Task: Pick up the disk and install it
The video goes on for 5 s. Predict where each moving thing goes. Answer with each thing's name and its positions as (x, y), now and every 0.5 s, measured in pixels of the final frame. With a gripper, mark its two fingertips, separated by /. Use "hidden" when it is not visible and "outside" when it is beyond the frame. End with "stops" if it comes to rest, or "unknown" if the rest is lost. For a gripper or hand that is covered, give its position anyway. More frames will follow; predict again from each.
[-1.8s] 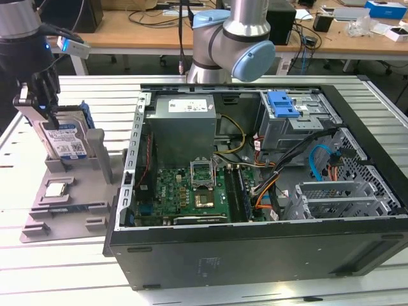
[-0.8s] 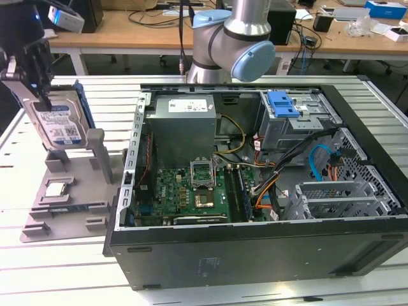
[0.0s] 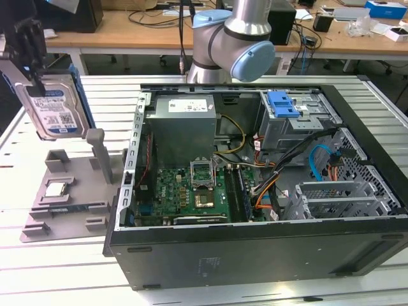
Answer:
hard disk in blue caddy: (52, 106) (49, 98) (46, 90) (44, 82) (39, 70) (34, 60) (30, 49) (26, 38) (38, 32) (54, 27) (71, 22)
gripper: (44, 87)/(40, 95) (41, 78)/(36, 86) (37, 69)/(32, 77) (34, 60)/(28, 68) (29, 47)/(23, 55) (24, 36)/(18, 43) (20, 25)/(13, 32) (14, 11)/(7, 18) outside outside outside

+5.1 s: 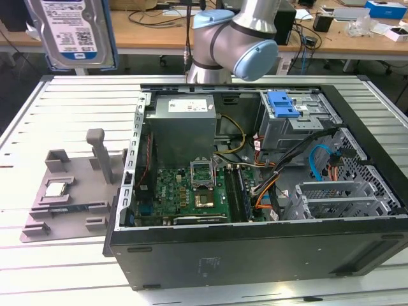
hard disk in blue caddy: (74, 21) (93, 21) (113, 21) (132, 21) (152, 21) (173, 21) (194, 21) (215, 20) (228, 20) (245, 20) (264, 20)
gripper: outside outside outside outside outside/(146, 0) outside/(166, 1) outside/(192, 2) outside/(214, 2) outside/(231, 3) outside/(248, 4) outside/(266, 4)

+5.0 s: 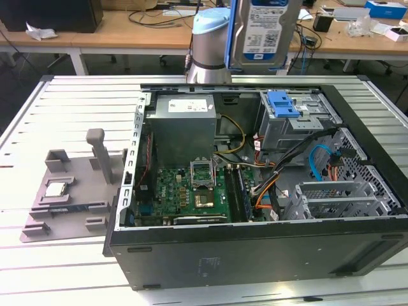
hard disk in blue caddy: (264, 20) (281, 21) (298, 21) (314, 21) (331, 21) (346, 21) (349, 21) (354, 26) (360, 32) (369, 41) (377, 49)
gripper: outside/(266, 4) outside/(281, 5) (292, 0)/(298, 6) (311, 1)/(317, 7) (330, 2)/(337, 7) (346, 2)/(355, 8) (349, 3)/(358, 8) (353, 6)/(362, 12) (360, 11)/(370, 18) (368, 18)/(379, 25) (377, 25)/(388, 33)

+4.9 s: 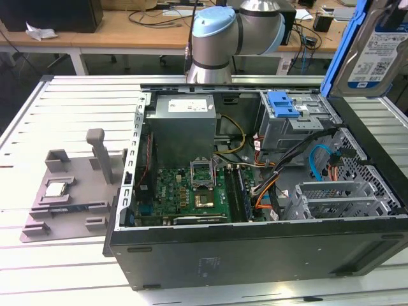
hard disk in blue caddy: (375, 48) (382, 56) (388, 64) (395, 72) (401, 81) (404, 88) (406, 96) (407, 103) (407, 105) (405, 108) (403, 111)
gripper: (375, 24)/(386, 31) (384, 31)/(396, 39) (392, 38)/(405, 47) (398, 44)/outside (406, 52)/outside outside outside outside outside outside outside

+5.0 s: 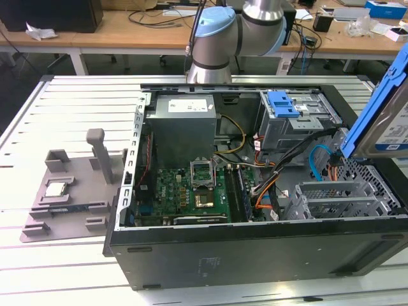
hard disk in blue caddy: (403, 111) (393, 118) (381, 126) (369, 134) (362, 141) (358, 145) (358, 145) (357, 145) (357, 146) (351, 154) (345, 161)
gripper: outside outside (396, 102)/outside (385, 110)/(397, 126) (375, 120)/(386, 136) (370, 125)/(381, 140) (370, 125)/(381, 140) (370, 125)/(381, 140) (369, 126)/(380, 142) (363, 135)/(373, 150) (357, 144)/(366, 159)

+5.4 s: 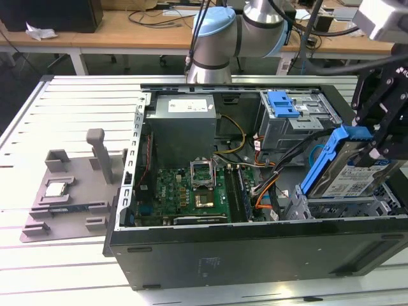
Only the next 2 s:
hard disk in blue caddy: (340, 168) (338, 171) (333, 177) (329, 184) (323, 193)
gripper: (353, 149)/(361, 165) (348, 155)/(357, 170) (345, 160)/(353, 175) stops

